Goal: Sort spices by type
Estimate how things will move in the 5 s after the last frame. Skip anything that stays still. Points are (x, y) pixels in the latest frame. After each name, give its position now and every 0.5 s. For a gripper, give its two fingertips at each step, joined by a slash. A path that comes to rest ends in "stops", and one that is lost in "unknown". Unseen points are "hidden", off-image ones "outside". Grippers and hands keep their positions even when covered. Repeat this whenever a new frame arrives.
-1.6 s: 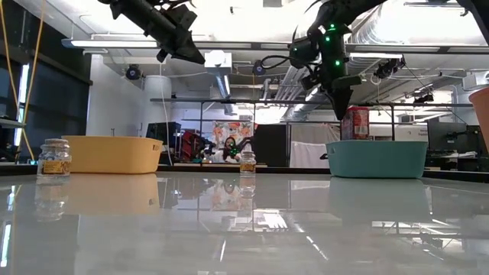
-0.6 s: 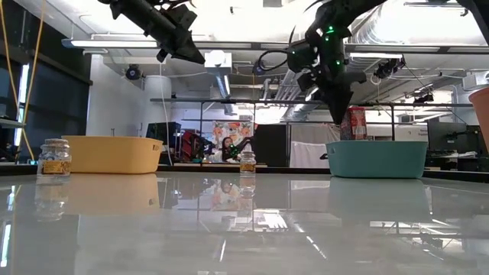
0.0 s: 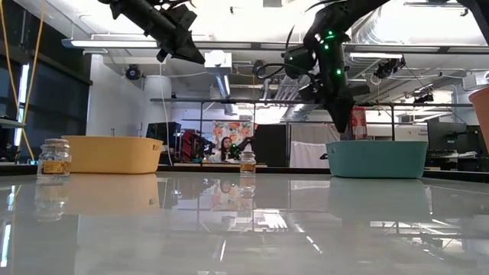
robot's left gripper: (204, 63)/(204, 63) (204, 63)/(204, 63) (204, 63)/(204, 63) (204, 63)/(204, 63) (204, 63)/(204, 63) (204, 63)/(204, 63) (204, 63)/(204, 63) (201, 66)/(201, 66) (191, 70)/(191, 70) (179, 74)/(179, 74) (179, 74)/(179, 74)
robot's right gripper: (341, 133)/(341, 133) (336, 137)/(336, 137) (338, 140)/(338, 140) (342, 137)/(342, 137) (345, 136)/(345, 136) (351, 135)/(351, 135) (352, 137)/(352, 137) (337, 134)/(337, 134) (254, 109)/(254, 109) (238, 134)/(252, 142) (236, 144)/(253, 149)

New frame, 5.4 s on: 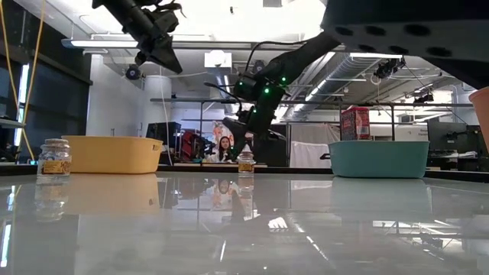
small glass spice jar with orange label: (246, 163) (243, 128) (215, 86) (209, 79) (208, 44) (204, 41) (192, 57) (177, 73) (150, 97) (134, 131) hidden
robot's left gripper: (181, 73)/(181, 73) (185, 69)/(185, 69) (187, 64)/(187, 63) (194, 58)/(196, 50) (202, 48)/(205, 35) (212, 48)/(211, 32) (209, 51)/(208, 42) (184, 72)/(187, 67) (152, 93)/(161, 90) (128, 128)/(139, 127) (123, 153)/(135, 153)
robot's right gripper: (235, 158)/(252, 162) (236, 127)/(244, 132) (210, 75)/(217, 84) (206, 68)/(212, 78) (208, 31)/(209, 45) (204, 24)/(204, 37) (204, 19)/(203, 41) (218, 5)/(221, 29) (236, 2)/(240, 23) (236, 5)/(242, 26) outside/(236, 20)

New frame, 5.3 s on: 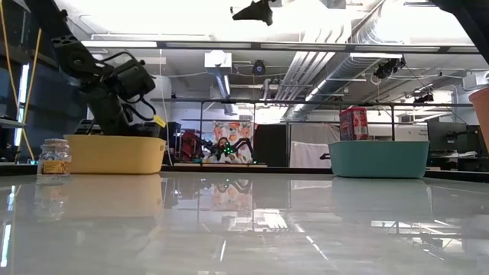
yellow plastic basket: (115, 155) (115, 155) (115, 155) (115, 155) (115, 155) (115, 155) (115, 155) (115, 155) (115, 155) (120, 155) (128, 155)
robot's left gripper: (122, 152)/(139, 153) (129, 133)/(145, 132) (138, 112)/(138, 112) (121, 124)/(121, 124) (123, 142)/(123, 142) (126, 142)/(126, 142) (127, 143)/(127, 143) (125, 146)/(125, 146) (131, 148)/(131, 148) (145, 149)/(145, 149) (148, 148)/(148, 148)
robot's right gripper: outside/(233, 18) outside/(234, 18) outside/(237, 22) stops

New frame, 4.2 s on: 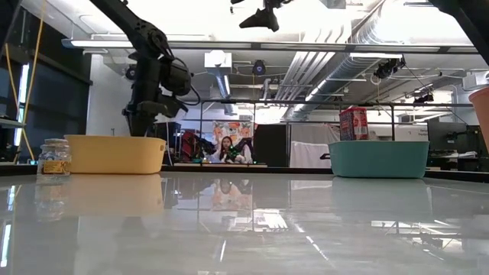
yellow plastic basket: (115, 155) (123, 155) (131, 155) (134, 155) (134, 155) (134, 155) (134, 155) (129, 155) (125, 155) stops
robot's left gripper: (136, 149)/(136, 149) (147, 149)/(147, 149) (149, 146)/(149, 146) (146, 146)/(146, 146) (136, 136)/(136, 136) (115, 138)/(115, 138) (100, 146)/(100, 146) (92, 142)/(92, 142) (91, 141)/(91, 141) (119, 123)/(119, 123) (96, 88)/(96, 88)

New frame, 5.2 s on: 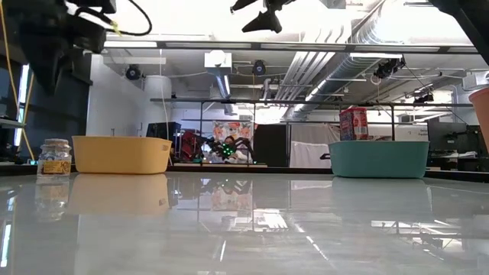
small glass spice jar with orange label: (54, 161) (54, 161) (54, 161) (54, 161) (54, 161) (56, 160) (106, 121) (130, 108) (128, 118) (126, 128) hidden
robot's left gripper: (50, 95)/(47, 91) (64, 122)/(39, 116) (79, 124)/(57, 122) (72, 138)/(47, 136) (74, 149)/(51, 151) (60, 160)/(42, 162) (114, 121)/(111, 120) (136, 95)/(135, 95) (143, 86)/(146, 86) (129, 130)/(136, 130) (118, 140)/(128, 141)
robot's right gripper: (234, 9)/(242, 30) (235, 11)/(244, 32) (236, 11)/(244, 32) (236, 11)/(243, 31) (236, 11)/(244, 31) (236, 12)/(244, 32) (241, 15)/(249, 33) (244, 14)/(253, 32) (256, 3)/(265, 22) (259, 9)/(268, 28) (259, 9)/(268, 27)

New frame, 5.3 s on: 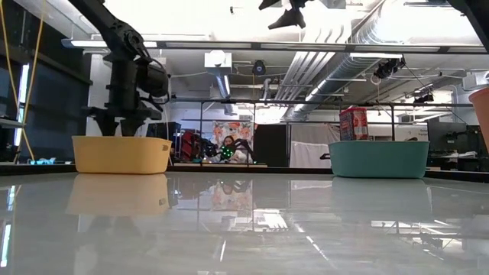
robot's left gripper: (111, 150)/(121, 151) (116, 151)/(131, 151) (118, 151)/(134, 151) (119, 151)/(135, 151) (117, 151)/(137, 150) (129, 141)/(148, 138) (139, 126)/(156, 123) (126, 128)/(143, 128) (125, 139)/(142, 142) (129, 139)/(146, 141) (129, 139)/(147, 141)

